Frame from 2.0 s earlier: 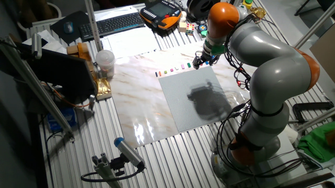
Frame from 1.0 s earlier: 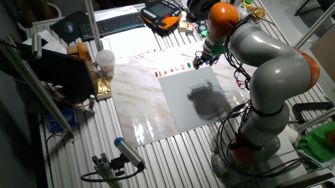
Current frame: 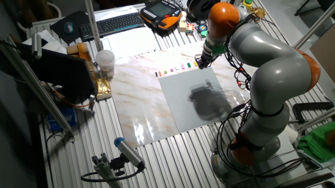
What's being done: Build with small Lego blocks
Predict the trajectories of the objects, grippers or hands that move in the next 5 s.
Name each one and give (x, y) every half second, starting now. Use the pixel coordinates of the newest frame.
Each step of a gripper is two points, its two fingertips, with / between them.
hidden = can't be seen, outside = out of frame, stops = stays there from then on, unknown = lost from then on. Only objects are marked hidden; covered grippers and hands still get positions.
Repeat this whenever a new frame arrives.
black robot gripper: (202, 68)/(206, 67) (203, 68)/(205, 67) (204, 67)/(206, 66) (205, 67)/(207, 66) (205, 67)/(207, 66) (206, 66)/(208, 66) stops

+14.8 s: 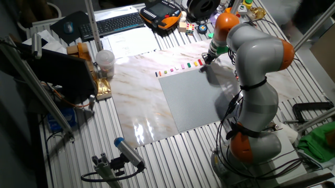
blue Lego brick: (208, 61) (209, 68) stops
black robot gripper: (207, 63)/(210, 62) (207, 69)/(210, 68) stops

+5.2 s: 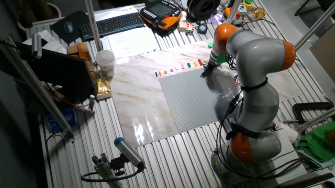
black robot gripper: (207, 71)/(210, 70) (207, 71)/(211, 70) (206, 72)/(211, 70) (206, 71)/(211, 70) (206, 70)/(211, 69) (203, 66)/(208, 65) (201, 64)/(205, 63) (199, 64)/(203, 62) stops

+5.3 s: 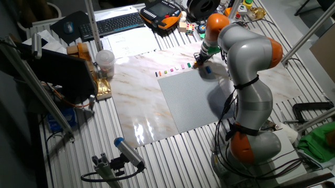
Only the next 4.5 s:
red Lego brick: (200, 62) (200, 62) (200, 62) (202, 63) (204, 68) stops
black robot gripper: (198, 64)/(202, 63) (198, 64)/(202, 63) (199, 64)/(202, 63) (200, 64)/(203, 63) (203, 69)/(206, 68) stops

